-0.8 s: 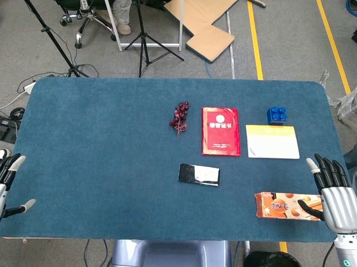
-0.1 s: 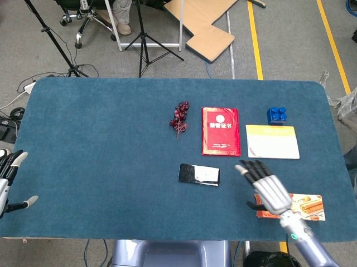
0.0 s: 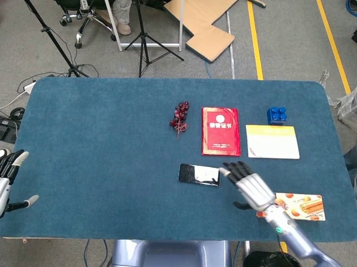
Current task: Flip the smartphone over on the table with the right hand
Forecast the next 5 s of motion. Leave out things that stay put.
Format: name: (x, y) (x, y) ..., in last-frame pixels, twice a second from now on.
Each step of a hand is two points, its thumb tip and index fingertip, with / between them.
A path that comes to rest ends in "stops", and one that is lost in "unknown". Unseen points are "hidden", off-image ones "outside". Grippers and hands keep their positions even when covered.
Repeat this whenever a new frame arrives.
smartphone: (199, 175) (199, 175) (199, 175) (199, 175) (199, 174) (197, 173) (195, 176) (192, 181) (191, 173) stops
left hand: (38, 196)/(28, 152) (40, 194)/(31, 152) (41, 194)/(34, 151) (43, 194)/(36, 151) (43, 194)/(36, 151) (43, 194)/(37, 151) (44, 194)/(37, 151) (45, 194)/(38, 152) (44, 194)/(37, 151) (44, 194)/(37, 152) (42, 194)/(33, 151)
right hand: (234, 203)/(220, 169) (201, 193)/(186, 166) (203, 189)/(188, 163) (202, 185)/(189, 162) (201, 183)/(189, 161) (200, 182)/(189, 162) (199, 183)/(189, 168) (197, 184)/(189, 172) (196, 166)/(190, 155) (202, 162)/(193, 149) (258, 185)/(254, 147)

